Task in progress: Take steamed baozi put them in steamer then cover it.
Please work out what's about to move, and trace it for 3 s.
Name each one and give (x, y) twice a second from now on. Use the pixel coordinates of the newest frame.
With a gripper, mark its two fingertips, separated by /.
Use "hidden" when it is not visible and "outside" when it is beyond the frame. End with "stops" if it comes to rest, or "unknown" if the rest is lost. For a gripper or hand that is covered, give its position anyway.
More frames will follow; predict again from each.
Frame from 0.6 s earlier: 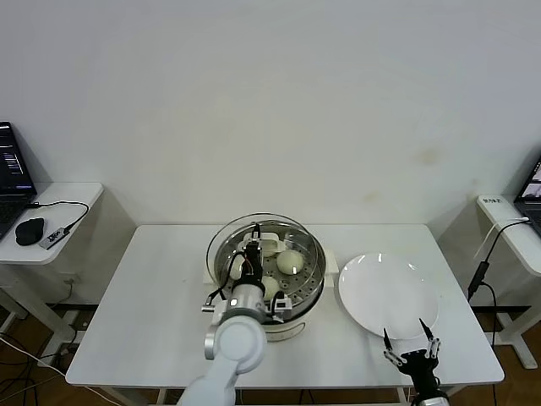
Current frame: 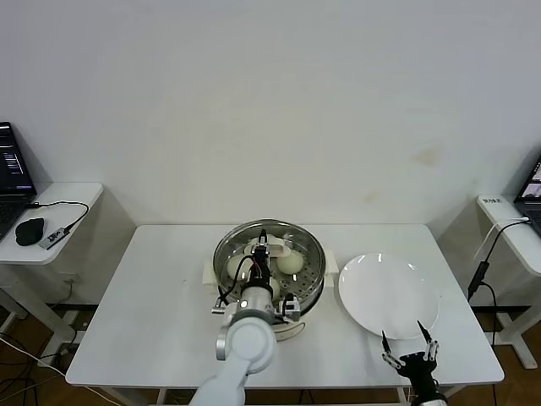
robot's left gripper: (267, 230)/(267, 232) (269, 233)/(269, 235) (272, 233)/(273, 240) (269, 231)/(273, 253) (213, 259)/(238, 282) (147, 300)/(188, 305) (133, 328)/(171, 324)
robot's right gripper: (422, 325)/(387, 334) (420, 326)/(386, 335) (418, 326)/(384, 335) (417, 328)/(383, 337) (419, 329)/(384, 338) (411, 332)/(375, 342) (400, 336)/(365, 346)

